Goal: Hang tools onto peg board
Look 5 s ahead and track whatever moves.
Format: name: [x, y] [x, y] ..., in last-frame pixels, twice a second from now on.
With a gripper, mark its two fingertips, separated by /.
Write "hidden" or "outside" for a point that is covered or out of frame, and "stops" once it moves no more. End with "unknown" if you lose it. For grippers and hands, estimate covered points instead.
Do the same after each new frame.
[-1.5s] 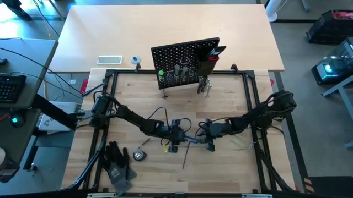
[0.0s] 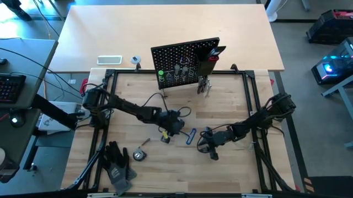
blue T-handle hex key: [184, 134] [185, 133] [186, 133] [188, 134] [190, 136] [191, 136] [191, 137] [190, 137] [189, 138] stops
robot's left gripper: [181, 130]/[179, 134] [182, 131]/[180, 133] [182, 134]/[181, 134] [184, 135]/[184, 135] [187, 137]/[187, 137] [186, 137]/[186, 137] [189, 138]/[189, 138] [195, 139]/[195, 139] [194, 138]/[193, 140] [188, 132]/[188, 138] [187, 135]/[187, 135]
robot's right gripper: [199, 150]/[198, 146] [198, 149]/[197, 144] [196, 145]/[196, 141] [197, 143]/[199, 139] [195, 139]/[198, 137] [200, 140]/[203, 138] [198, 139]/[201, 137] [197, 137]/[199, 135] stops

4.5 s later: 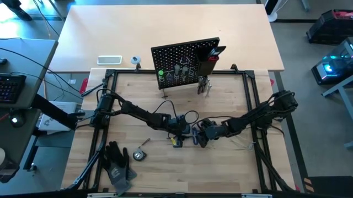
blue T-handle hex key: [188, 137] [188, 136] [188, 135] [188, 135] [188, 135] [188, 135] [189, 134] [190, 133] [190, 131] [189, 131] [200, 113]
robot's left gripper: [188, 132]/[188, 138] [187, 135]/[187, 135] [188, 135]/[188, 135] [188, 134]/[188, 134] [186, 132]/[186, 135] [186, 134]/[186, 134] [188, 133]/[188, 133] [191, 134]/[191, 134] [193, 132]/[193, 132] [185, 128]/[185, 128] [169, 129]/[169, 129]
robot's right gripper: [195, 136]/[198, 133] [195, 136]/[198, 133] [200, 134]/[203, 132] [198, 135]/[200, 132] [197, 137]/[201, 133] [194, 137]/[198, 134] [196, 139]/[200, 136] [194, 136]/[197, 134] [194, 132]/[194, 132] [193, 133]/[193, 132] [198, 125]/[198, 124]

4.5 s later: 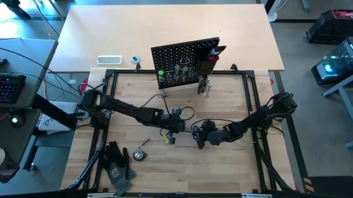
blue T-handle hex key: [189, 131] [200, 113] [212, 94] [221, 81] [217, 92] [208, 104] [196, 116] [193, 119] [193, 117] stops
robot's left gripper: [185, 128]/[185, 128] [169, 129]/[169, 129] [167, 133]/[167, 133] [167, 134]/[167, 134] [174, 122]/[174, 122] [184, 114]/[185, 121] [188, 115]/[188, 123] [189, 117]/[188, 122] [189, 118]/[189, 118] [189, 118]/[189, 118] [193, 118]/[193, 118]
robot's right gripper: [193, 133]/[193, 132] [198, 125]/[198, 124] [211, 104]/[211, 103] [223, 75]/[224, 74] [219, 83]/[219, 82] [212, 105]/[213, 105] [202, 116]/[202, 115] [198, 118]/[198, 117] [197, 117]/[197, 117] [200, 116]/[200, 112] [209, 116]/[210, 108]

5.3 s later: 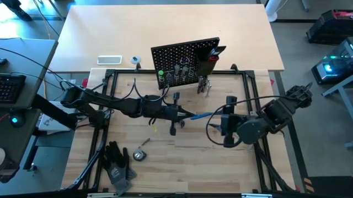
blue T-handle hex key: [197, 117] [196, 119] [194, 121] [193, 119] [194, 118] [193, 118] [193, 117] [199, 91] [204, 66] [205, 47] [202, 48]
robot's left gripper: [194, 115]/[194, 115] [196, 118]/[196, 118] [195, 119]/[195, 119] [195, 118]/[195, 118] [195, 117]/[195, 117] [195, 117]/[195, 117] [196, 116]/[196, 117] [188, 95]/[190, 102] [178, 106]/[178, 114] [179, 124]/[179, 131] [179, 128]/[178, 135]
robot's right gripper: [209, 123]/[210, 114] [204, 123]/[205, 114] [198, 122]/[198, 117] [195, 119]/[195, 118] [194, 118]/[193, 113] [192, 117]/[192, 114] [192, 116]/[192, 115] [195, 99]/[195, 98] [207, 63]/[207, 62] [204, 47]/[205, 46] [203, 45]/[204, 44]

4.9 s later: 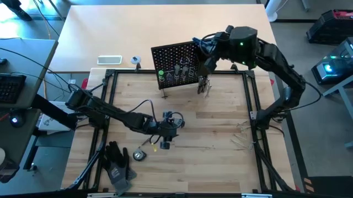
blue T-handle hex key: [203, 46] [198, 56] [198, 57] [198, 57] [198, 57] stops
robot's left gripper: [179, 128]/[178, 135] [179, 129]/[178, 136] [175, 128]/[174, 135] [171, 125]/[171, 131] [173, 118]/[173, 124] [177, 122]/[176, 128] [179, 123]/[178, 129] [179, 118]/[178, 124] stops
robot's right gripper: [203, 45]/[203, 44] [201, 49]/[205, 43] [203, 57]/[207, 50] [210, 101]/[211, 94] [203, 127]/[202, 120] [193, 135]/[192, 129] [190, 135]/[190, 129] [186, 132]/[186, 125] [182, 128]/[182, 120] [182, 125]/[183, 118] [182, 125]/[183, 121]

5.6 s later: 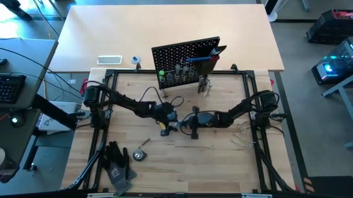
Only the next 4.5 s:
small silver metal tool: [180, 124] [181, 125] [183, 125] [184, 125] [184, 125] [184, 124] [184, 125] [185, 127] [188, 127] [195, 124]
robot's left gripper: [178, 123]/[176, 130] [177, 121]/[177, 129] [177, 125]/[177, 126] [177, 126]/[177, 127] [178, 126]/[177, 127] [180, 124]/[179, 127] [183, 121]/[182, 127] [183, 119]/[182, 125] [177, 121]/[177, 126] [174, 126]/[174, 132]
robot's right gripper: [182, 123]/[182, 123] [184, 125]/[184, 122] [189, 128]/[188, 121] [188, 129]/[187, 122] [187, 129]/[187, 122] [184, 129]/[183, 122] [183, 130]/[182, 123] [183, 128]/[183, 127] [186, 128]/[186, 127] [196, 122]/[196, 121]

